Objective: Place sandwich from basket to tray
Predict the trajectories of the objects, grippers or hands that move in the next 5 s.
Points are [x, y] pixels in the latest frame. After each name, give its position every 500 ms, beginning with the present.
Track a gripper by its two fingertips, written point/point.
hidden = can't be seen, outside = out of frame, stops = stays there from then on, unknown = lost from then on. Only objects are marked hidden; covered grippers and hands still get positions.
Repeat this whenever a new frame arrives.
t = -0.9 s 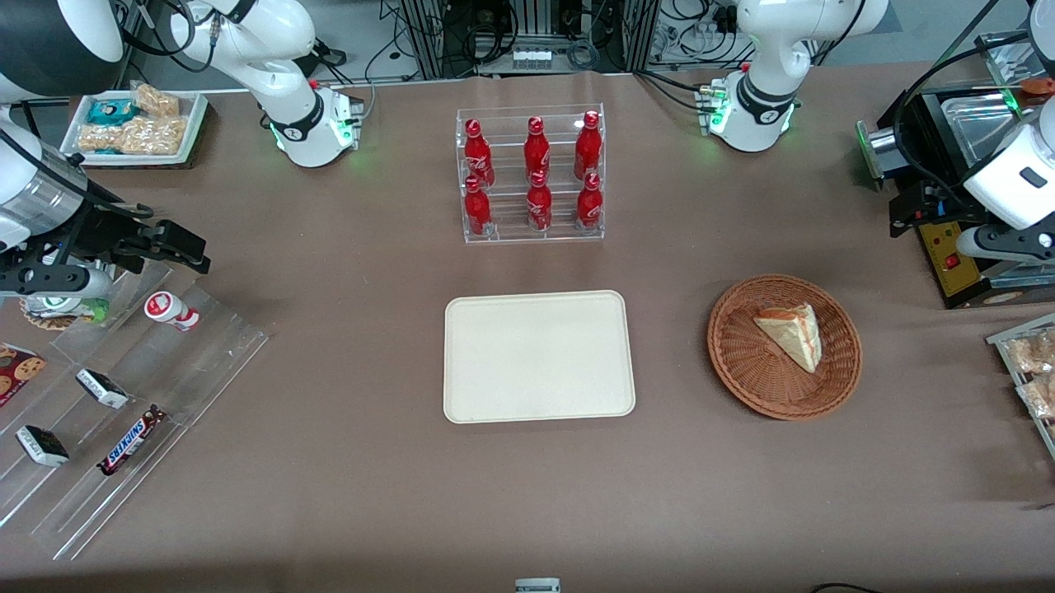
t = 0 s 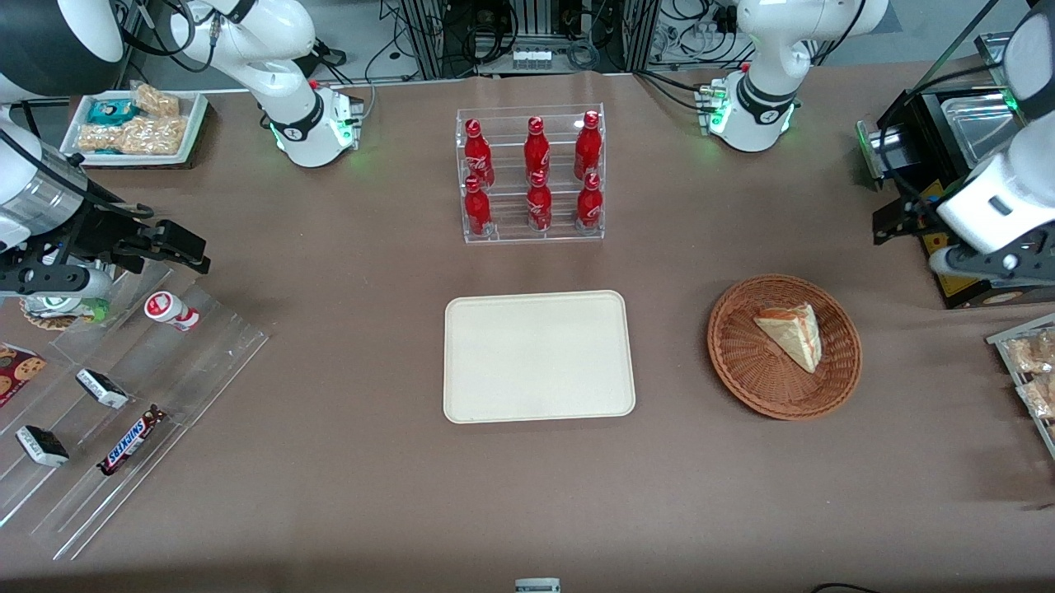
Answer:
triangular sandwich: [791, 334] [791, 334] [791, 334] [790, 335] [778, 341] [718, 353] [590, 371] [544, 363] stops
gripper: [878, 240]/[945, 247] [825, 295]/[880, 298] [804, 324]/[843, 302] [789, 342]/[813, 310] [789, 338]/[798, 326] [719, 344]/[726, 338] [576, 350]/[583, 347] [533, 345]/[540, 344] [527, 347]/[548, 344] [536, 326]/[587, 318] [676, 330]/[732, 315]

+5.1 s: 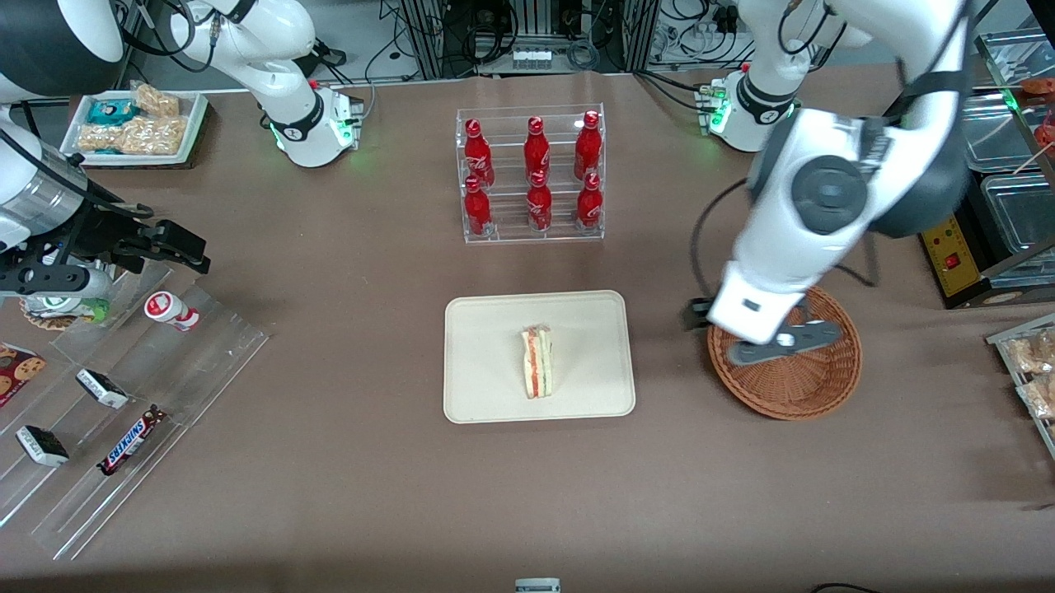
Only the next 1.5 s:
gripper: [697, 329]/[754, 315] [811, 291]/[870, 281] [866, 240]/[935, 241] unknown

